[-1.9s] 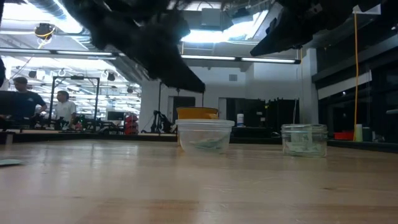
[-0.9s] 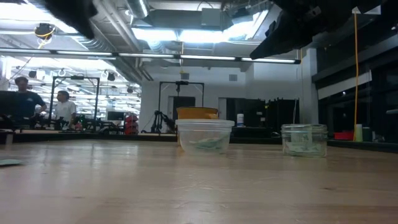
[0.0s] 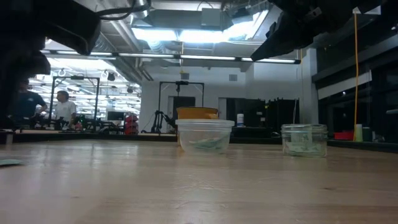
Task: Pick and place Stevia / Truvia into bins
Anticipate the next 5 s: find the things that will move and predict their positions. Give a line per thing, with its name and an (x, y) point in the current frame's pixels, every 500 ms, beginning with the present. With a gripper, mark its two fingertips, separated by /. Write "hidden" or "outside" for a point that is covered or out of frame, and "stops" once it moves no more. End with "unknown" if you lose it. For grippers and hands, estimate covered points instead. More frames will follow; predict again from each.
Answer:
green sweetener packet: (6, 162) (5, 162) (2, 161) (32, 112) (62, 63) (100, 30) (153, 20) (177, 15) (182, 12) (195, 16) (201, 11)
robot's left gripper: outside outside outside outside outside (103, 24)/(101, 23) (157, 30)/(156, 29) (177, 32)/(176, 32) (181, 15)/(180, 14) (197, 25)/(196, 25) (203, 13)/(202, 13)
robot's right gripper: (254, 62)/(253, 62) (254, 61)/(253, 62) (254, 61)/(253, 62) (254, 61)/(253, 62) (253, 61)/(253, 61) (240, 67)/(239, 67) (240, 47)/(239, 47) (228, 21)/(227, 21) (223, 10)/(221, 13) (219, 9)/(217, 17) (215, 9)/(212, 17)

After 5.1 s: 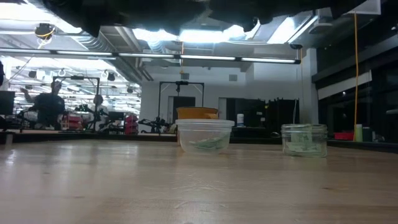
green sweetener packet: (201, 10) (203, 10) (214, 11) (224, 12) (235, 14) (263, 46) (287, 76) (299, 103) (302, 120) (302, 132) (301, 136)
robot's left gripper: (204, 9)/(204, 8) (205, 8)/(204, 7) (205, 9)/(204, 8) (206, 15)/(204, 13) (169, 27)/(167, 25) (143, 51)/(140, 50) (145, 72)/(143, 72) (144, 89)/(142, 89) stops
robot's right gripper: (211, 9)/(208, 17) (203, 2)/(201, 9) (203, 7)/(202, 7) outside (240, 15)/(240, 15) (257, 46)/(257, 46) (288, 75)/(288, 75) (293, 106)/(293, 106) (298, 122)/(298, 122) (302, 126)/(302, 125) (295, 104)/(295, 104)

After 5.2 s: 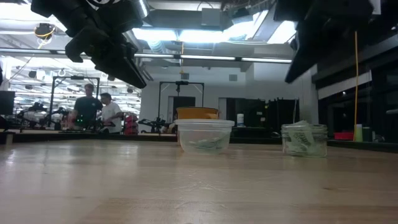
robot's left gripper: (145, 86)/(143, 87) (139, 62)/(139, 62) (125, 60)/(125, 60) (112, 63)/(112, 63) stops
robot's right gripper: (290, 87)/(289, 88) (291, 69)/(291, 69) (295, 59)/(295, 59) (302, 29)/(302, 29) (315, 28)/(315, 28) (325, 41)/(325, 41) (325, 43)/(325, 43) (326, 30)/(326, 31) (321, 38)/(321, 38) (319, 53)/(319, 53) (320, 53)/(319, 53)

